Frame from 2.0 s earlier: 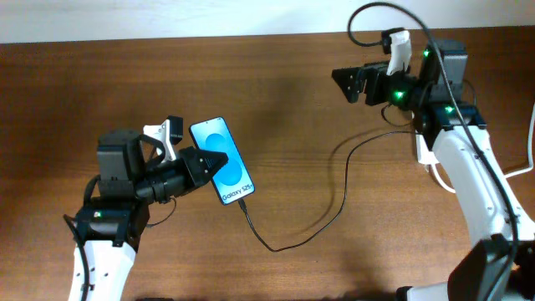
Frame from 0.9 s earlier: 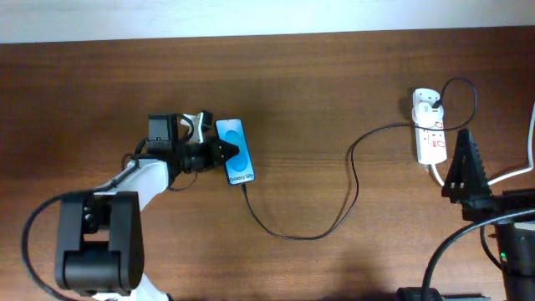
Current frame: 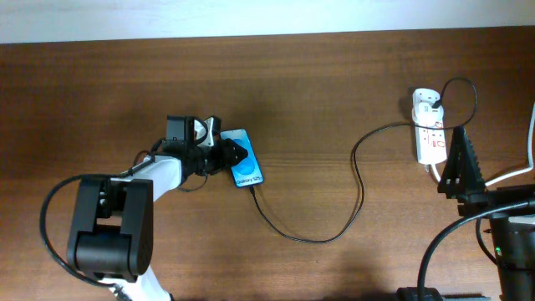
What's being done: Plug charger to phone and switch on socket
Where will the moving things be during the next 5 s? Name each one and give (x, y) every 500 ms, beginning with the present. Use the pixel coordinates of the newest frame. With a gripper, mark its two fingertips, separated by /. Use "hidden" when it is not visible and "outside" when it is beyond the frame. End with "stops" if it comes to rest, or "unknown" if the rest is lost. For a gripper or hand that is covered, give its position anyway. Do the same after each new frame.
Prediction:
robot's left gripper: (235, 158)/(248, 152) (228, 166)/(246, 155) (220, 169)/(247, 152) (150, 202)/(194, 196) (134, 238)/(185, 241) (122, 239)/(174, 238) stops
robot's right gripper: (460, 126)/outside (461, 126)/outside (468, 124)/outside (470, 124)/outside (474, 133)/outside (417, 72)/(462, 85) (446, 143)/(460, 155) (452, 163)/(452, 164) (455, 163)/(456, 163) (456, 144)/(456, 144) (444, 130)/(444, 130)

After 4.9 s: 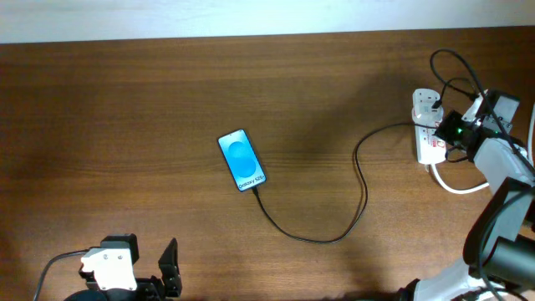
robot's right gripper: (447, 127)/(447, 127) (440, 120)/(440, 121) (431, 131)/(431, 131) (433, 158)/(433, 158) (445, 136)/(445, 136) (443, 126)/(443, 126) (439, 122)/(439, 122) (437, 122)/(437, 122) (429, 144)/(429, 144) (461, 196)/(517, 217) (441, 167)/(491, 177)

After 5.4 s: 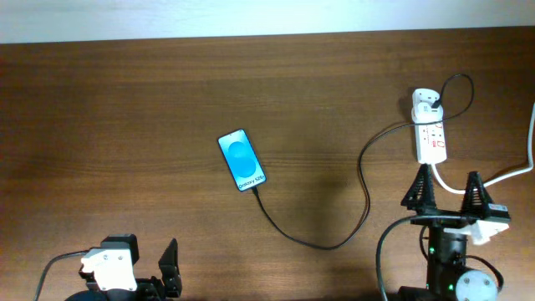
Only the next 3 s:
robot's left gripper: (123, 243)/(175, 241) (123, 243)/(175, 241) (123, 243)/(175, 241) (139, 191)/(185, 191) (142, 188)/(188, 190) (142, 188)/(188, 190) unknown
robot's right gripper: (425, 165)/(472, 172) (395, 172)/(437, 175) (383, 180)/(425, 181) stops

